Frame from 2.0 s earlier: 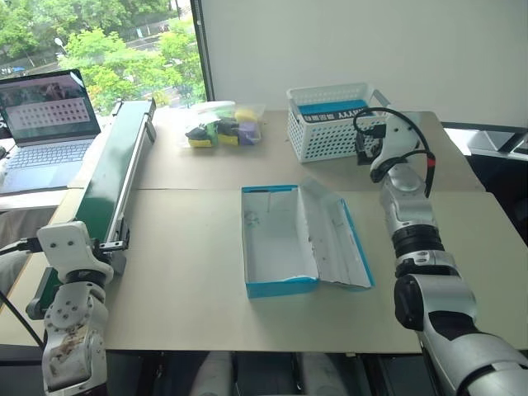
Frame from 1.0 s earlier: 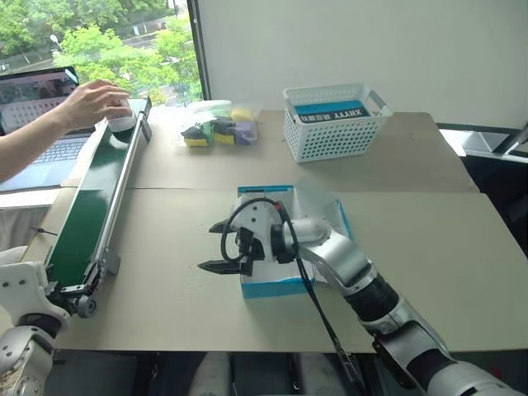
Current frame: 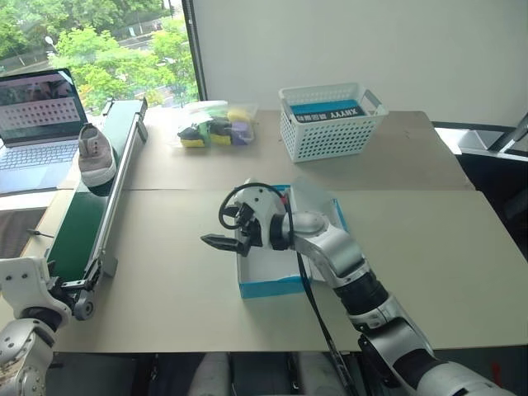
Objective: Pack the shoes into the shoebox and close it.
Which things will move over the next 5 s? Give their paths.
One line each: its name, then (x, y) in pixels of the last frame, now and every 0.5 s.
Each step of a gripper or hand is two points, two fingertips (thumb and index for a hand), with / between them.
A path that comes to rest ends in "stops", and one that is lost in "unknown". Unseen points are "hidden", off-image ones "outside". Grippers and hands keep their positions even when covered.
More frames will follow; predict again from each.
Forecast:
grey sneaker with white sole: (96, 157) (82, 190) (68, 223) (65, 238) (81, 227) (114, 195) (178, 172) (212, 169) (230, 175) (227, 171) (237, 159)
left gripper: (51, 262)/(97, 261) (49, 261)/(91, 258) (46, 260)/(86, 256) (49, 258)/(78, 254) (64, 245)/(80, 242) (101, 215)/(115, 214) (164, 194)/(175, 193) (196, 191)/(208, 190) (212, 196)/(225, 194) (209, 191)/(222, 191) (207, 194)/(224, 199)
right gripper: (200, 238)/(219, 212) (202, 234)/(222, 209) (203, 231)/(224, 207) (204, 226)/(227, 203) (207, 214)/(229, 198) (214, 196)/(230, 193) (226, 175)/(241, 193) (225, 165)/(238, 187) (216, 161)/(232, 184) (215, 166)/(230, 182) (229, 157)/(241, 170)

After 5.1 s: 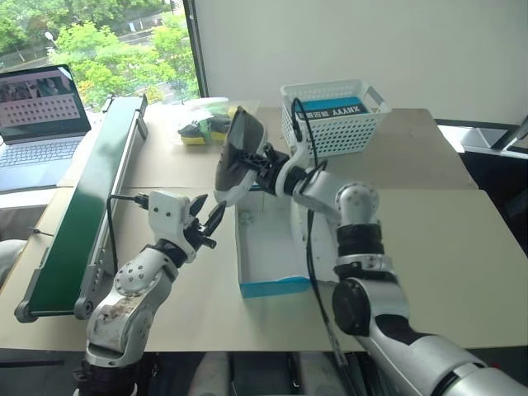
grey sneaker with white sole: (240, 156) (274, 201) (279, 220) (276, 229) stops
grey sneaker with white sole: hidden hidden hidden hidden hidden (27, 119) (112, 112) (101, 130) (89, 156) (75, 188) (61, 223)
left gripper: (207, 195)/(225, 201) (211, 209)/(229, 215) (208, 212)/(226, 218) (202, 211)/(220, 218) (100, 215)/(128, 216) (30, 250)/(73, 244) (30, 252)/(74, 248) (34, 253)/(79, 249) (40, 252)/(83, 247) (31, 261)/(75, 256) (21, 270)/(63, 264)
right gripper: (233, 155)/(243, 167) (263, 200)/(272, 206) (263, 208)/(274, 215) (260, 193)/(271, 204) (229, 167)/(250, 156) (220, 239)/(233, 207) (208, 235)/(224, 202) (210, 229)/(228, 199) (212, 226)/(231, 197) (215, 221)/(235, 194) (217, 216)/(239, 190)
human hand: outside outside outside outside outside outside (81, 106)/(87, 115) (15, 183)/(21, 190) (13, 232)/(23, 238) outside outside

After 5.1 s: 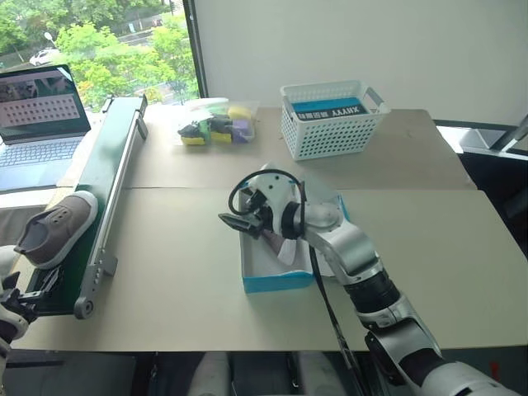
grey sneaker with white sole: (58, 229) (54, 241) (69, 199) (135, 167) (200, 161) (211, 162) (222, 160) (241, 142) (260, 124) (263, 177) (263, 227)
left gripper: (19, 271)/(60, 266) (28, 268)/(61, 267) (53, 233)/(83, 228) (120, 205)/(150, 198) (183, 194)/(212, 190) (194, 194)/(222, 190) (202, 196)/(229, 193) (204, 204)/(234, 208) (206, 213)/(239, 222) (198, 227)/(230, 244) (184, 248)/(212, 275)
right gripper: (218, 215)/(240, 190) (221, 212)/(244, 187) (222, 201)/(246, 184) (224, 186)/(244, 186) (224, 172)/(242, 189) (220, 171)/(237, 185) (223, 157)/(239, 171) (243, 137)/(256, 148) (262, 118)/(273, 126) (261, 167)/(271, 170) (257, 216)/(267, 214)

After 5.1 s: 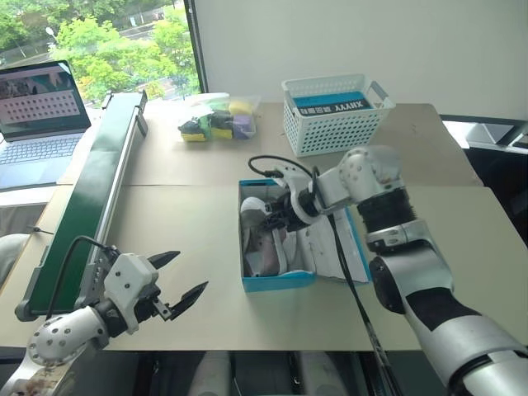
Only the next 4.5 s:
blue shoebox with hinged lid: (297, 234) (294, 231) (293, 228) (293, 228) (293, 228) (294, 226) (282, 219) (276, 221) (274, 225) (273, 226)
left gripper: (181, 252)/(209, 281) (193, 243)/(220, 275) (198, 237)/(223, 270) (201, 237)/(225, 270) (206, 234)/(228, 268) (211, 228)/(231, 263) (211, 229)/(231, 264) (208, 229)/(230, 263) (195, 225)/(222, 254) (177, 221)/(209, 243)
right gripper: (257, 226)/(266, 223) (258, 226)/(265, 223) (251, 199)/(259, 201) (301, 271)/(308, 267) (334, 310)/(338, 300) (325, 264)/(329, 257) (318, 212)/(322, 205) (275, 191)/(282, 186) (244, 202)/(252, 196) (243, 205)/(251, 197)

